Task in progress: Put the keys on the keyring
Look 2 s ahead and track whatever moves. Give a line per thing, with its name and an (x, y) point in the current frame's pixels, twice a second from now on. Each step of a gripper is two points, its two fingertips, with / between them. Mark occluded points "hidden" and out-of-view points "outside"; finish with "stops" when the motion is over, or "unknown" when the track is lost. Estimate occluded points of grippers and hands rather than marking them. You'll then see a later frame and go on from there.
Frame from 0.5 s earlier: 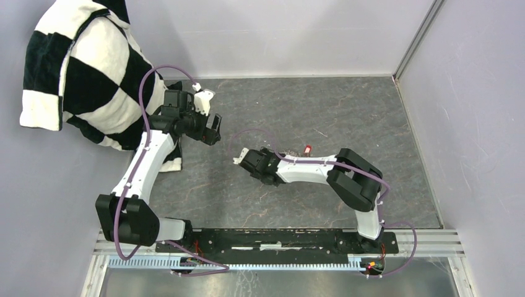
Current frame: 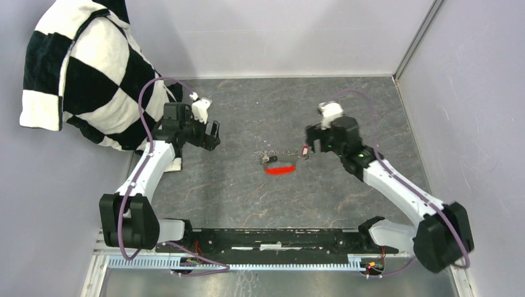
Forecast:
robot's left gripper: (200, 133)/(219, 141) (190, 153)/(207, 156) (188, 151)/(207, 155) (190, 140)/(209, 142) (192, 137)/(211, 139)
robot's right gripper: (306, 141)/(327, 133) (367, 166)/(390, 172) (370, 151)/(393, 160) (358, 145)/(382, 148) (356, 145)/(380, 147)

